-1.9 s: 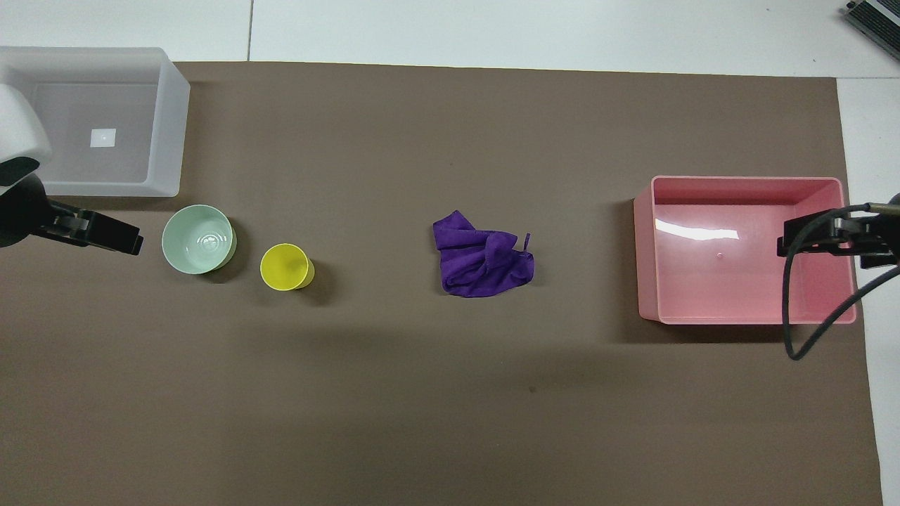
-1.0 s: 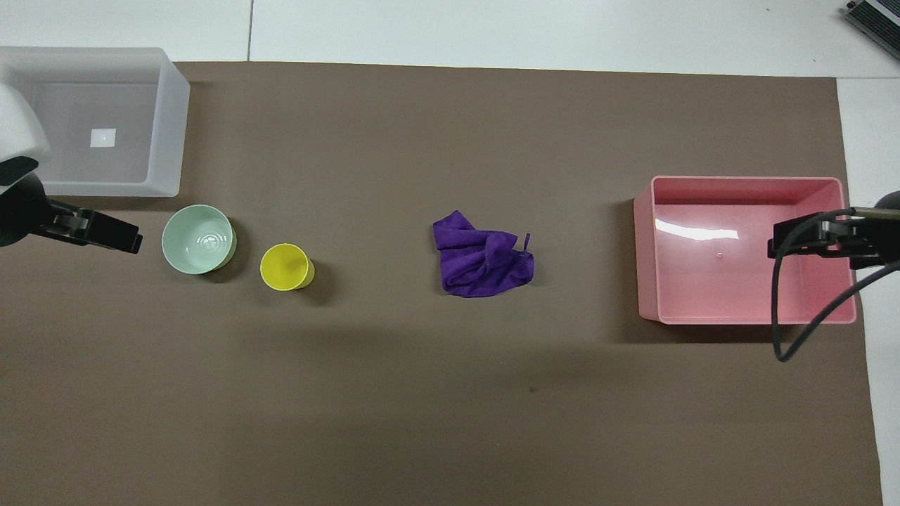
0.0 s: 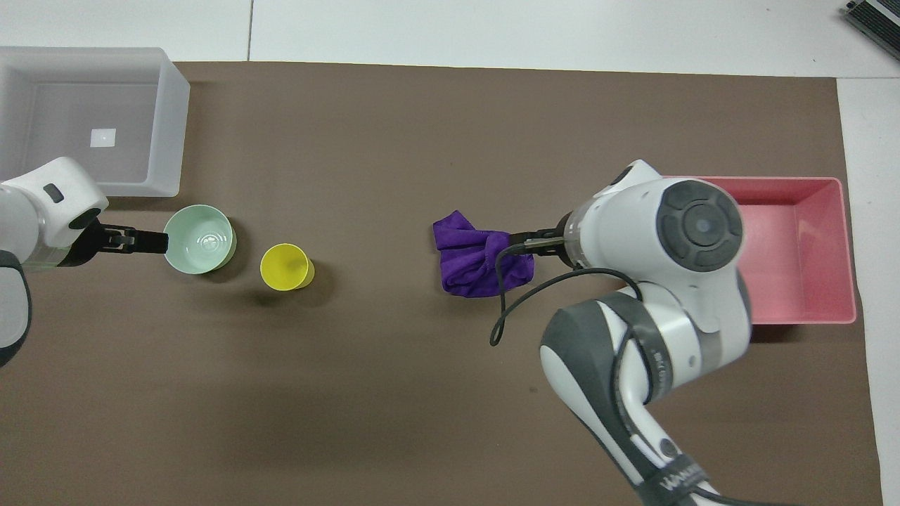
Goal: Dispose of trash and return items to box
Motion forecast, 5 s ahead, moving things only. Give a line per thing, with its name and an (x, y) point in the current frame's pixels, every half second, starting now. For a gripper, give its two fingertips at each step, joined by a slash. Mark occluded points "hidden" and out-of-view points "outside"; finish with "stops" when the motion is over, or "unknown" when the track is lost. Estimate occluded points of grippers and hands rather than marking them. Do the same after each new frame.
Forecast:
pale green bowl: (198, 239) (198, 239) (199, 239) (202, 239) (188, 220) (141, 160) (102, 95) (88, 83) (92, 104) (94, 108) (102, 112)
purple cloth: (481, 259) (481, 259) (482, 259) (488, 260) (508, 255) (562, 234) (687, 220) (759, 219) (724, 250) (715, 249) (711, 250)
robot's left gripper: (155, 240)/(93, 234) (168, 234)/(112, 231) (187, 239)/(135, 237) (178, 239)/(163, 239) (155, 223)/(153, 223) (100, 160)/(98, 160) (57, 92)/(55, 92) (47, 78)/(44, 79) (53, 108)/(51, 108) (69, 114)/(39, 117) (74, 118)/(20, 120)
robot's right gripper: (574, 242)/(518, 245) (523, 247)/(473, 253) (505, 252)/(480, 255) (502, 257)/(500, 258) (513, 252)/(510, 252) (574, 231)/(570, 231) (723, 217)/(719, 217) (808, 218)/(805, 218) (748, 252)/(745, 252) (726, 250)/(722, 250) (758, 238)/(710, 233)

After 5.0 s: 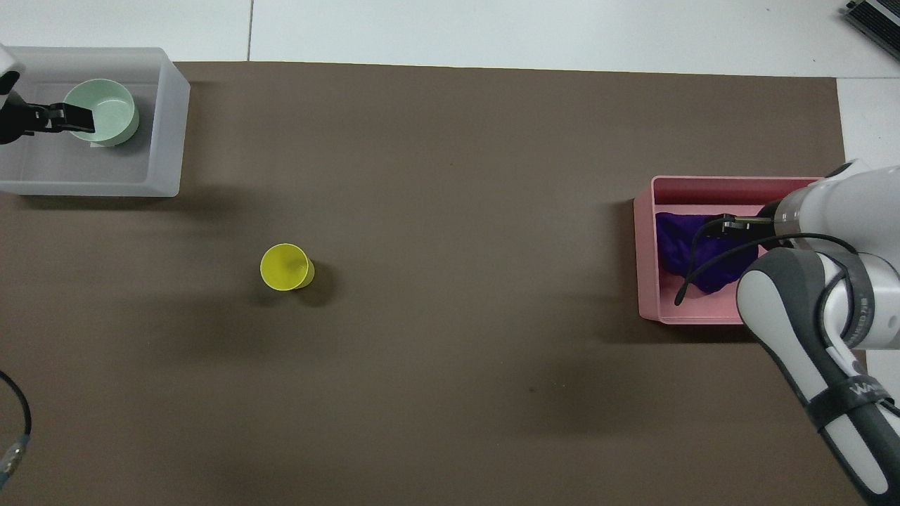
yellow cup: (287, 267) (287, 267) (287, 267) (287, 267) (287, 267) (287, 263) (254, 219) (172, 147) (88, 106) (59, 96) (63, 102)
robot's left gripper: (77, 120)/(21, 122) (164, 196)/(101, 188) (257, 234)/(207, 226) (262, 243)/(219, 236) (278, 264)/(237, 256) (265, 260)/(264, 260) (238, 226)/(236, 226) (142, 146)/(140, 146) (47, 103)/(45, 103) (19, 95)/(17, 96) (25, 98)/(23, 99)
robot's right gripper: (758, 237)/(708, 232) (805, 248)/(736, 235) outside/(839, 247) outside/(834, 249) outside/(837, 249) outside/(825, 252) (878, 260)/(799, 252) stops

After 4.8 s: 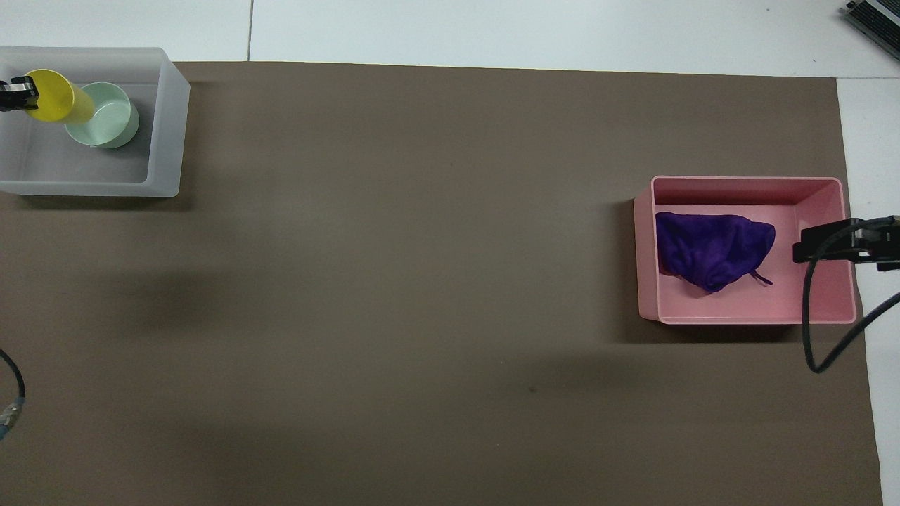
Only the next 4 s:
yellow cup: (58, 97) (72, 109) (83, 117) stops
robot's left gripper: (19, 97)/(17, 97) (41, 108)/(40, 108) (52, 124)/(50, 124) (63, 130)/(36, 134) (88, 126)/(28, 131) (135, 162)/(70, 157) (151, 229)/(80, 214) (126, 238)/(52, 223) (117, 238)/(42, 225)

